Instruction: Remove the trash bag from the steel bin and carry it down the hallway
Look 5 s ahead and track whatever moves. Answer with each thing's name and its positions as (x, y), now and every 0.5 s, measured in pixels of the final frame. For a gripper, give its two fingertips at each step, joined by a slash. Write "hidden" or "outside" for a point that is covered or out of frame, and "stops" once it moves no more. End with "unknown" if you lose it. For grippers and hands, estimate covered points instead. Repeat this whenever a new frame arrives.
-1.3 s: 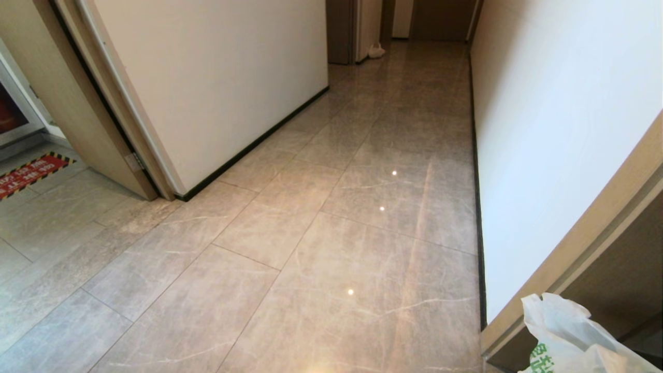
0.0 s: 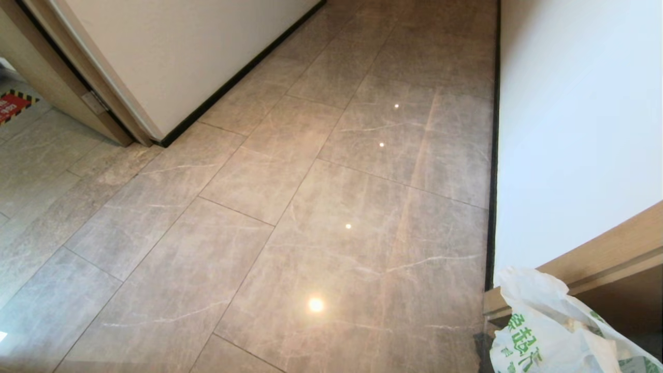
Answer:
white plastic bag with green print: (568, 340) (563, 336) (572, 334) (543, 313) (495, 289) (451, 294) (448, 286) (448, 277) (448, 268) (452, 260) (452, 260)
robot's right gripper: outside outside outside outside (580, 299)/(581, 299) (508, 272)/(509, 272) (479, 278)/(480, 278) (464, 285)/(479, 277) (466, 284)/(494, 266) (498, 278)/(506, 271) (625, 329)/(627, 328)

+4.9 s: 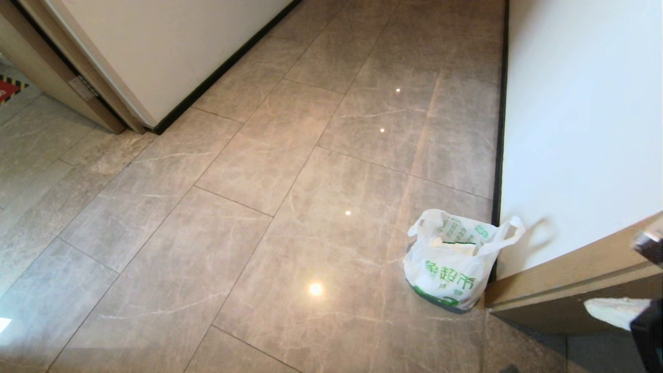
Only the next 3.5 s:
white plastic bag with green print: (452, 260) (452, 260) (452, 260) (451, 261) (450, 267) (448, 274) (445, 289) (442, 300)
robot's right gripper: (588, 306)/(590, 305) outside outside stops

